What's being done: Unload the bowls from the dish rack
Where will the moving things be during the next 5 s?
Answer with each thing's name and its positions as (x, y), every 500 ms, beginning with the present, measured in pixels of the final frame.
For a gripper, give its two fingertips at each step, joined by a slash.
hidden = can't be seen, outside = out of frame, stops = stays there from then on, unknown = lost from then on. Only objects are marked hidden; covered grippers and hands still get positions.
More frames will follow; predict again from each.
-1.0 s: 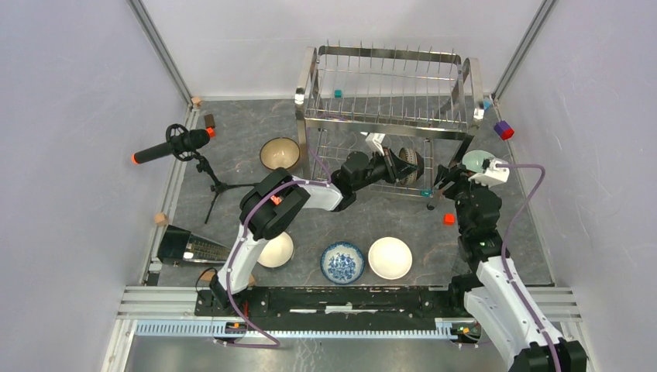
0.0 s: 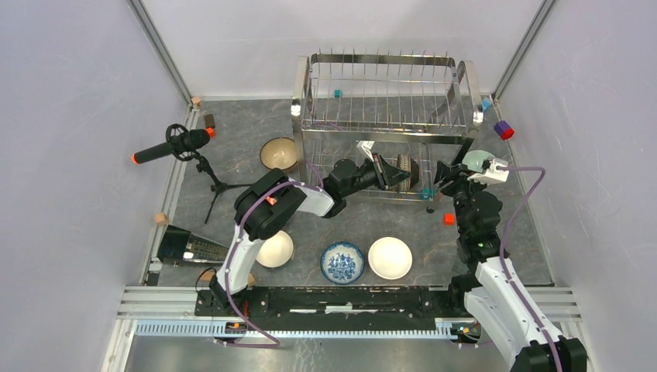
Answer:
dark patterned bowl with tan interior: (408, 173) (410, 165) (407, 183) (413, 184) (421, 194) (425, 221) (407, 233) hidden hidden (362, 217) (366, 219)
robot's left gripper: (412, 174)/(412, 174) (412, 163)/(413, 164) (408, 182)/(409, 182) (411, 185)/(411, 185) (424, 194)/(424, 195) (428, 228)/(428, 228) (418, 245)/(419, 246) (379, 244)/(380, 245) (364, 236)/(365, 238) (370, 235)/(371, 237) (374, 236)/(375, 238)
robot's right gripper: (442, 160)/(457, 165) (442, 162)/(457, 166) (441, 163)/(462, 169) (443, 161)/(465, 168) (444, 159)/(465, 165) (444, 159)/(466, 166) (445, 161)/(468, 168) (444, 175)/(467, 183) (439, 191)/(461, 198) (432, 205)/(454, 212) (426, 211)/(448, 217)

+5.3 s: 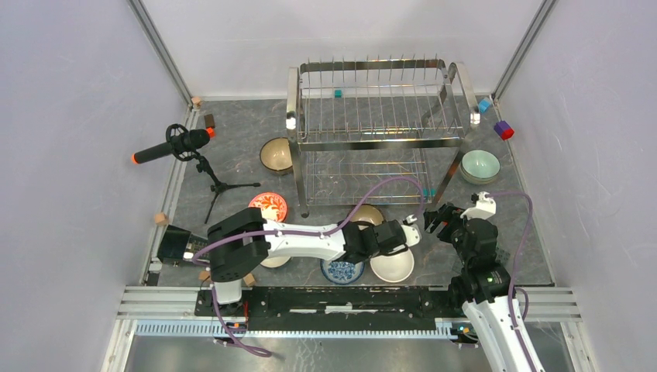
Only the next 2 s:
robot's left gripper: (373, 238)/(373, 240) (372, 239)/(373, 241) (366, 228)/(373, 242) (366, 210)/(380, 234) (362, 224)/(379, 254)

